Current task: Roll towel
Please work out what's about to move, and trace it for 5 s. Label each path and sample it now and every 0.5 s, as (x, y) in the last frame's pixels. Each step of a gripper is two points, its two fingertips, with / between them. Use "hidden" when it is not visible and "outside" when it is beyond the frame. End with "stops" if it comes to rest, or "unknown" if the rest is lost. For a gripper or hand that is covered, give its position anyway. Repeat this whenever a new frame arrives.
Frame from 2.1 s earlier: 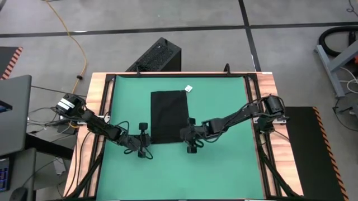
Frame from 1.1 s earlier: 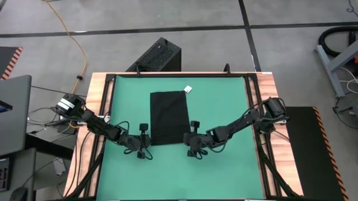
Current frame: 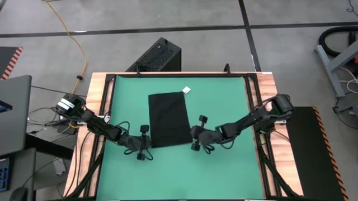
robot's right gripper: (186, 130)/(187, 129) (183, 138)/(183, 138) (185, 141)/(185, 141) (187, 147)/(187, 146) (183, 141)/(184, 138) (185, 154)/(185, 144) (187, 153)/(186, 144) (186, 151)/(186, 143) (187, 149)/(187, 141) (188, 146)/(188, 138) (190, 142)/(190, 140)

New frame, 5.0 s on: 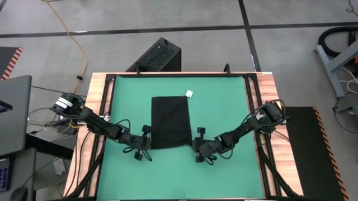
robot's left gripper: (152, 144)/(152, 144) (156, 141)/(156, 141) (158, 141)/(158, 141) (159, 147)/(159, 147) (158, 147)/(158, 147) (154, 138)/(154, 138) (153, 138)/(153, 138) (159, 140)/(159, 140) stops
robot's right gripper: (190, 142)/(190, 140) (188, 149)/(188, 148) (184, 152)/(184, 152) (183, 148)/(183, 147) (186, 141)/(186, 141) (188, 141)/(188, 141) (188, 142)/(189, 141) (188, 143)/(189, 142) (186, 148)/(188, 146) (189, 148)/(191, 142) (185, 144)/(186, 140)

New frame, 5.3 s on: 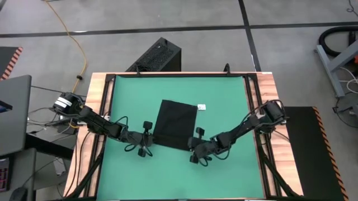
black towel with white tag: (175, 125) (176, 126) (177, 127) (179, 127) (179, 127) (179, 127) (179, 126) (179, 125) (179, 125) (179, 126) (182, 128)
robot's left gripper: (159, 140)/(159, 140) (162, 141)/(162, 141) (163, 141)/(163, 141) (163, 141)/(163, 141) (163, 141)/(163, 141) (163, 141)/(163, 141) (162, 141)/(162, 141) (162, 141)/(162, 141) (166, 142)/(166, 142) (167, 135)/(167, 135) (168, 135)/(168, 135)
robot's right gripper: (184, 145)/(185, 144) (187, 147)/(187, 146) (188, 149)/(188, 148) (187, 149)/(187, 147) (189, 158)/(189, 147) (189, 157)/(190, 147) (194, 152)/(196, 143) (194, 146)/(196, 140) (195, 146)/(195, 145) (195, 149)/(195, 148) (198, 152)/(198, 151)

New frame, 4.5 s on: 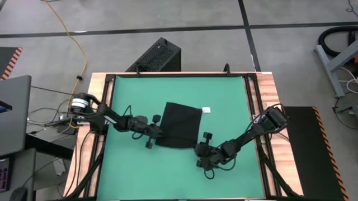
robot's left gripper: (167, 135)/(167, 135) (168, 135)/(168, 135) (167, 137)/(167, 137) (167, 138)/(167, 138) (167, 138)/(167, 138) (167, 137)/(167, 137) (167, 127)/(167, 127) (165, 141)/(165, 141) (168, 141)/(168, 141) (168, 137)/(168, 137) (169, 135)/(169, 135)
robot's right gripper: (195, 149)/(195, 148) (198, 152)/(198, 151) (196, 152)/(196, 151) (195, 149)/(196, 148) (198, 147)/(198, 146) (198, 144)/(199, 143) stops

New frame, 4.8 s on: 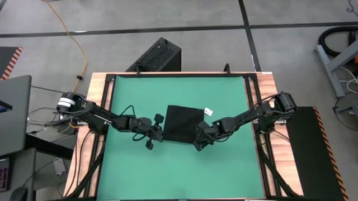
robot's right gripper: (198, 143)/(199, 143) (199, 144)/(199, 143) (199, 145)/(199, 144) (199, 145)/(199, 144) (198, 145)/(199, 144) (196, 144)/(197, 143) (197, 147)/(198, 145) (197, 146)/(199, 143) (198, 139)/(202, 134) (196, 141)/(197, 139) (197, 142)/(197, 142)

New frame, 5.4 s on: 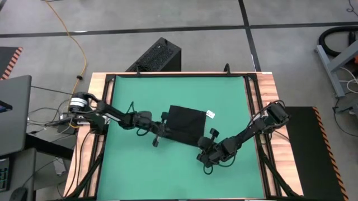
robot's right gripper: (198, 143)/(198, 142) (197, 143)/(197, 142) (198, 146)/(199, 139) (199, 147)/(199, 138) (203, 143)/(205, 134) (201, 144)/(202, 134) (199, 143)/(199, 134) (199, 140)/(199, 132) (200, 136)/(200, 134) (199, 140)/(200, 139) (199, 137)/(199, 136)

